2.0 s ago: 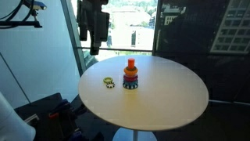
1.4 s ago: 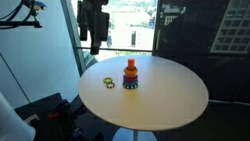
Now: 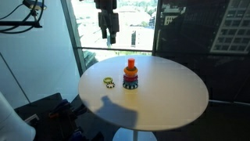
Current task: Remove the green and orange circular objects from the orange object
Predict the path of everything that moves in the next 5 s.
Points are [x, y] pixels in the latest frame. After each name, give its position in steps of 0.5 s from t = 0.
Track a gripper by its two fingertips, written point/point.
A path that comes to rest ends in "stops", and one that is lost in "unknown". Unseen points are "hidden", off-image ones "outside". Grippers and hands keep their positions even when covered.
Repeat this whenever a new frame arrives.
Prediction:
gripper: [113, 44]/[105, 39] [120, 51]/[114, 47] [125, 61]/[120, 56] [126, 66]/[121, 61] [125, 67]/[121, 62] [126, 70]/[122, 64] [126, 72]/[122, 65] [126, 73]/[123, 67] [126, 74]/[123, 67] [128, 74]/[125, 67] [130, 75]/[128, 67]

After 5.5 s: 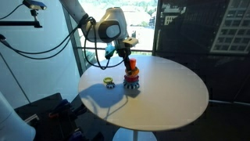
orange and green ring: [132, 71] [132, 71] [133, 71] [133, 71] [134, 69] [134, 66] [135, 63] [135, 59] [135, 57] [135, 54] [134, 53]
gripper: [130, 75]/[128, 68] [130, 76]/[128, 69] [131, 74]/[129, 69] [131, 74]/[129, 68] [131, 73]/[129, 67] [132, 70]/[130, 64] [133, 67]/[131, 61] [133, 63]/[131, 58] [133, 61]/[131, 56] [133, 58]/[131, 53] [132, 57]/[130, 52]

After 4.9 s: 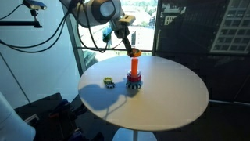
orange and green ring: [134, 53] [131, 53] [128, 54] [125, 57] [123, 59] [122, 62] [121, 66] [120, 71] [120, 76] [119, 80] [118, 85]
gripper: [132, 57]/[130, 52] [129, 57]/[127, 52] [126, 58]/[124, 53] [123, 60]/[121, 56] [121, 63]/[119, 58] [120, 66]/[118, 61] [119, 69]/[117, 65] [119, 73]/[116, 69] [117, 79]/[115, 75] [117, 84]/[114, 80] [116, 87]/[113, 81]

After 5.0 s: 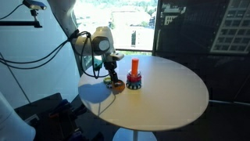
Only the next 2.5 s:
gripper: [116, 87]/[113, 81] [115, 89]/[112, 83] [116, 86]/[111, 81] [113, 79]/[108, 75] [111, 68]/[107, 63] [112, 54]/[108, 50]

